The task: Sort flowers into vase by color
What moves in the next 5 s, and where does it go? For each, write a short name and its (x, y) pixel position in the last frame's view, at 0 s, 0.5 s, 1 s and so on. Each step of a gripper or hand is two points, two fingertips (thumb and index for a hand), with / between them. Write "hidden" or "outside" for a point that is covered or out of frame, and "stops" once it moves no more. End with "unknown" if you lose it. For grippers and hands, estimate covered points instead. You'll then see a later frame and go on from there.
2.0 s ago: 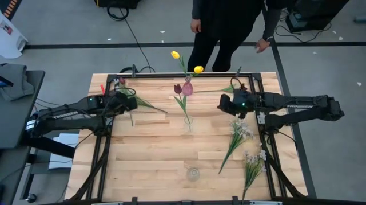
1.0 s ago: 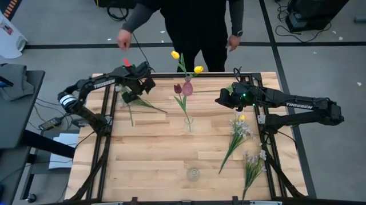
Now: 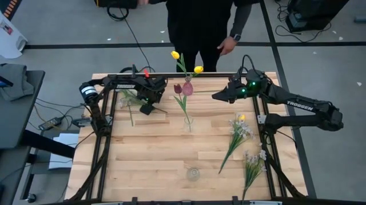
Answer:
white flower bunch with spreading stems: (137, 102) (137, 102) (140, 99) (142, 92) (144, 89) (146, 89) (148, 61) (157, 42) (194, 56) (170, 111) (161, 155)
hand on the left: (146, 4)/(142, 6) (157, 7)/(154, 10) (132, 15)/(127, 19) (151, 27)/(147, 31) (174, 32)/(171, 36) (190, 32)/(188, 35) (191, 33)/(189, 37) (192, 33)/(190, 39) (189, 32)/(188, 38) (196, 50)/(193, 54) (202, 33)/(198, 36)
hand on the right: (218, 48)/(221, 55) (230, 54)/(233, 58) (230, 49)/(232, 55) (218, 41)/(220, 50) outside outside outside (227, 22)/(229, 31) outside (271, 41)/(273, 46) (279, 47)/(281, 52)
robot's left gripper: (154, 109)/(158, 103) (149, 110)/(153, 106) (153, 109)/(153, 109) (145, 106)/(145, 106) (146, 108)/(147, 108) (150, 108)/(150, 108) (157, 83)/(157, 83) (163, 71)/(163, 71) (178, 99)/(178, 99) (159, 145)/(159, 145) (146, 161)/(145, 162)
robot's right gripper: (212, 96)/(212, 97) (213, 96)/(212, 97) (215, 95)/(213, 96) (217, 95)/(215, 95) (218, 95)/(216, 95) (219, 96)/(216, 96) (218, 98)/(217, 97) (217, 100)/(216, 98) (216, 94)/(218, 93) (217, 91)/(219, 90) (217, 90)/(219, 90)

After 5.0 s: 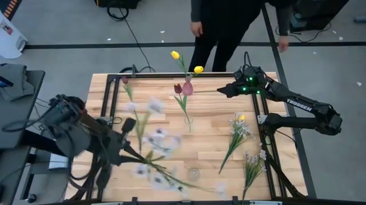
white flower bunch with spreading stems: (161, 155) (149, 170) (161, 180) (159, 151) (165, 126) (167, 125) (182, 131) (188, 134) (206, 146) (210, 149) (211, 149)
hand on the left: (202, 33)/(198, 36) (196, 32)/(191, 33) (180, 10)/(177, 14) (140, 6)/(139, 9) outside outside outside outside outside outside outside
robot's left gripper: (146, 161)/(145, 162) (143, 183)/(143, 183) (155, 195)/(155, 195) (166, 169)/(166, 169) (175, 153)/(175, 154) (176, 154)/(176, 154) (188, 158)/(188, 158) (190, 160)/(190, 160) (200, 166)/(200, 167) stops
robot's right gripper: (217, 90)/(219, 90) (216, 93)/(218, 92) (215, 96)/(217, 95) stops

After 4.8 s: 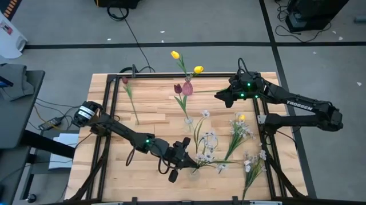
white flower bunch with spreading stems: (210, 149) (212, 150) (212, 150) (203, 146) (198, 146) (194, 152) stops
robot's left gripper: (199, 167)/(199, 167) (197, 167)/(197, 167) (198, 165)/(198, 165) (194, 164)/(194, 165) (195, 160)/(194, 165) (193, 162)/(191, 173) (177, 151)/(175, 164) (153, 128)/(160, 137) (141, 123)/(151, 121) stops
robot's right gripper: (214, 97)/(216, 94) (214, 97)/(216, 94) (214, 97)/(216, 94) (215, 96)/(216, 93) (215, 95)/(217, 93) (215, 95)/(217, 93) (215, 96)/(217, 93) (215, 95)/(217, 93) (215, 94)/(217, 92) (215, 94)/(217, 92) (216, 109)/(219, 112)

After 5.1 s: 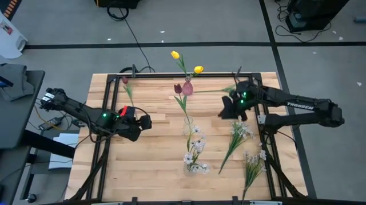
white flower bunch with dense leaves: (253, 169) (253, 169) (253, 169) (253, 169) (253, 169) (253, 169) (253, 169) (243, 168) (237, 166) (236, 163) (235, 163)
robot's left gripper: (142, 123)/(152, 122) (142, 122)/(152, 123) (142, 122)/(152, 123) (142, 125)/(152, 127) (141, 127)/(151, 129) (141, 129)/(151, 131) (139, 134)/(150, 136) (144, 136)/(153, 138) (146, 137)/(156, 138) stops
robot's right gripper: (218, 117)/(221, 119) (230, 149)/(236, 152) (226, 146)/(231, 148) (239, 163)/(245, 163) (253, 179)/(259, 178) (250, 190)/(256, 190) (244, 188)/(251, 188) (240, 187)/(246, 186) (231, 175)/(236, 174) (237, 180)/(243, 179) (233, 182)/(239, 182)

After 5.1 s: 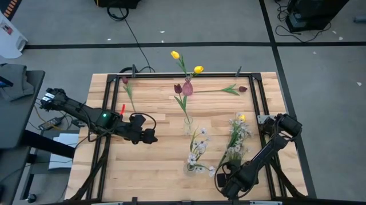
white flower bunch with dense leaves: (235, 163) (234, 163) (233, 163) (240, 154) (240, 125) (243, 89) (241, 63) (212, 67) (201, 83) (213, 96) (221, 109)
robot's left gripper: (149, 139)/(157, 140) (149, 139)/(158, 140) (150, 139)/(158, 140) (150, 139)/(159, 140) (151, 138)/(159, 139) (154, 137)/(162, 137) (161, 141)/(168, 141) (173, 154)/(179, 155) (161, 165)/(165, 172) (176, 151)/(174, 165) (174, 153)/(172, 166)
robot's right gripper: (233, 182)/(239, 182) (233, 181)/(238, 180) (234, 180)/(235, 180) (239, 174)/(239, 174) (238, 136)/(238, 136) (233, 105)/(233, 105) (229, 86)/(229, 86) (201, 99)/(201, 99) (196, 97)/(197, 97) (225, 99)/(225, 99) (223, 132)/(223, 132)

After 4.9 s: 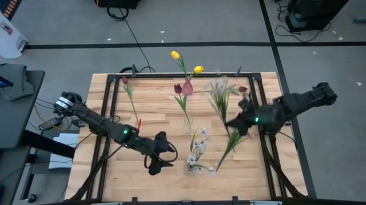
white flower bunch with dense leaves: (222, 106) (216, 121) (218, 125) (223, 124) (222, 125) (221, 126) (216, 131) (209, 138) (205, 143) (204, 147) (204, 151)
robot's left gripper: (174, 152)/(173, 165) (174, 154)/(172, 168) (175, 154)/(174, 167) (176, 151)/(175, 165) (175, 151)/(175, 165) (176, 151)/(175, 164) (178, 153)/(178, 166) (187, 156)/(187, 169) (189, 158)/(190, 170) stops
robot's right gripper: (225, 125)/(225, 125) (212, 144)/(212, 144) (210, 142)/(210, 142) (207, 144)/(207, 144) (205, 148)/(205, 148) (204, 149)/(204, 149) (199, 148)/(199, 148) (199, 153)/(199, 153) (196, 161)/(196, 161) (195, 165)/(195, 165) (194, 170)/(195, 163)

